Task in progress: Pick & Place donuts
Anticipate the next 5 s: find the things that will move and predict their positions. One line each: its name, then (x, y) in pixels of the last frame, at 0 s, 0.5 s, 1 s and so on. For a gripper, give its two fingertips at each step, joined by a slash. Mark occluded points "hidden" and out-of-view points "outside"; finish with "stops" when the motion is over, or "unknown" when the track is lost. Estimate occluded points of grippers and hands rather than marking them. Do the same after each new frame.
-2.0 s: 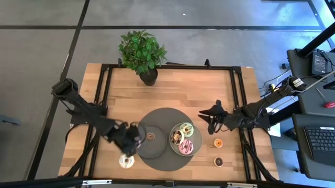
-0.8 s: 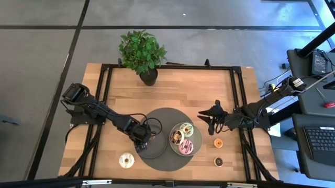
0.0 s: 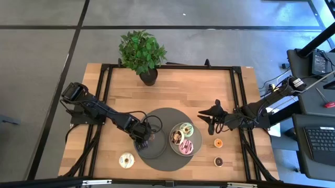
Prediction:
large white donut: (126, 160) (126, 160) (126, 160) (126, 160) (126, 161) (128, 162) (129, 164) (130, 164) (139, 161) (156, 131) (164, 114)
robot's left gripper: (142, 139)/(144, 143) (134, 145)/(135, 150) (132, 153)/(131, 158) (127, 156)/(125, 161) (127, 152)/(125, 157) (128, 153)/(127, 158) (131, 157)/(130, 162) (130, 160)/(130, 160) (141, 159)/(141, 159) (160, 123)/(160, 123) (160, 110)/(160, 110)
robot's right gripper: (197, 116)/(199, 112) (197, 116)/(198, 113) (196, 118)/(197, 114) (196, 118)/(197, 115) (196, 121)/(196, 117) (196, 118)/(197, 115) (195, 118)/(197, 115) (195, 118)/(196, 114) (191, 120)/(191, 116) (181, 112)/(182, 108) (170, 113)/(171, 109)

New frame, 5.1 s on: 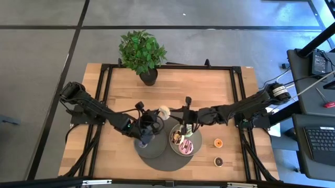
large white donut: (164, 113) (164, 110) (164, 109) (164, 108) (164, 108) (164, 107) (164, 107) (176, 119) (188, 132) (195, 140) (194, 139)
robot's left gripper: (160, 110)/(160, 110) (160, 107)/(160, 107) (160, 106)/(160, 107) (160, 105)/(160, 106) (160, 105)/(160, 105) (160, 105)/(160, 106) (157, 106)/(160, 110) (153, 112)/(156, 117) (153, 113)/(156, 117) (155, 110)/(158, 115) (155, 110)/(158, 114)
robot's right gripper: (169, 115)/(170, 111) (165, 112)/(166, 108) (164, 110)/(166, 104) (164, 110)/(166, 102) (165, 107)/(166, 104) (165, 106)/(165, 106) (167, 104)/(167, 104) (187, 114)/(187, 114) (197, 135)/(197, 134) stops

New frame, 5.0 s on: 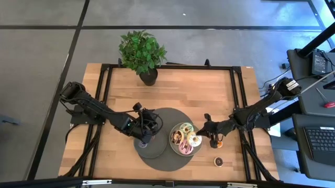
robot's left gripper: (155, 110)/(158, 114) (155, 110)/(158, 114) (155, 110)/(158, 114) (155, 112)/(158, 116) (155, 113)/(158, 118) (155, 114)/(158, 119) (155, 113)/(158, 118) (155, 113)/(158, 118) (155, 113)/(158, 118) (155, 115)/(158, 120) (148, 117)/(151, 121)
robot's right gripper: (196, 134)/(196, 134) (196, 134)/(196, 133) (197, 136)/(196, 132) (200, 137)/(199, 133) (212, 139)/(212, 134) (217, 141)/(219, 137) (219, 142)/(220, 138) (220, 143)/(221, 139) (221, 141)/(221, 140) (219, 136)/(219, 136) (193, 131)/(193, 131)

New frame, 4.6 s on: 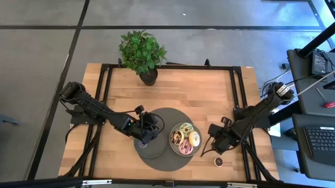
robot's left gripper: (155, 116)/(158, 121) (148, 119)/(151, 123) (139, 120)/(141, 125) (138, 121)/(141, 126) stops
robot's right gripper: (215, 135)/(215, 135) (186, 133)/(186, 132) (162, 139)/(162, 139) (153, 143)/(153, 143) (153, 145)/(153, 145) (153, 145)/(153, 143) (156, 143)/(156, 139) (180, 142)/(179, 138) (205, 156)/(206, 152) (206, 150)/(206, 149) (215, 149)/(216, 146)

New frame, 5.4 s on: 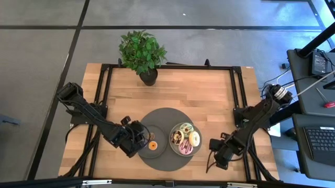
small chocolate donut: hidden hidden (219, 161) (219, 161) (219, 160) (189, 131) (165, 112) (166, 115) (166, 118) stops
robot's left gripper: (141, 128)/(144, 133) (142, 128)/(145, 133) (142, 128)/(145, 132) (143, 128)/(146, 133) (143, 129)/(146, 133) (145, 125)/(147, 131) (145, 124)/(147, 129) stops
robot's right gripper: (218, 158)/(219, 152) (218, 161)/(219, 154) (219, 162)/(219, 155) (219, 161)/(219, 155) (220, 159)/(221, 158) (189, 130)/(189, 130) (166, 110)/(166, 110) (166, 116)/(166, 116) stops

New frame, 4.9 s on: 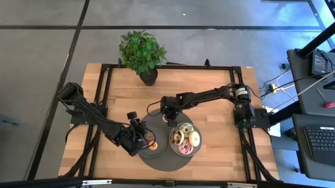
small chocolate donut: (166, 118) (165, 118) (165, 119) (165, 119) (165, 119) (163, 122) (158, 130) (153, 137) (149, 143) stops
robot's left gripper: (146, 122)/(148, 127) (154, 124)/(155, 129) (160, 119)/(162, 124) (161, 114)/(163, 119) (165, 115)/(166, 119) (164, 114)/(166, 117) (165, 116)/(165, 117) (155, 129)/(155, 130) (150, 140)/(150, 141) stops
robot's right gripper: (167, 117)/(167, 115) (166, 118)/(167, 114) (176, 116)/(177, 111) (189, 113)/(191, 109) (193, 110)/(195, 106) stops

